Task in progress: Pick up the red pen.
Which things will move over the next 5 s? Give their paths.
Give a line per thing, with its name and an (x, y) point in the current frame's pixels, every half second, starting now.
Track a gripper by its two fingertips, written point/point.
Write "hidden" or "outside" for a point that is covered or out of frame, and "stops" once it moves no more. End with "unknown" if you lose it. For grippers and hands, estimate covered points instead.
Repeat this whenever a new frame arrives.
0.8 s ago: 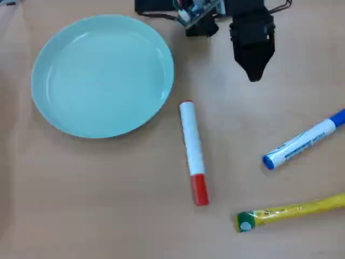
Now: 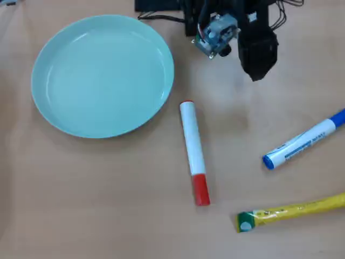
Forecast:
white pen with red cap: (195, 153) (186, 154) (188, 154) (187, 154) (185, 155) (186, 154) (197, 153) (198, 151) (206, 142) (242, 134) (270, 104)
gripper: (256, 82)/(256, 82) (311, 73)/(304, 52) (234, 109)/(263, 92) (204, 148)/(236, 134) (173, 143)/(205, 135) (171, 146)/(202, 138) (188, 150)/(200, 146) (189, 149)/(199, 146) (196, 139)/(206, 136) (221, 137)/(230, 131) (257, 114)/(258, 111)

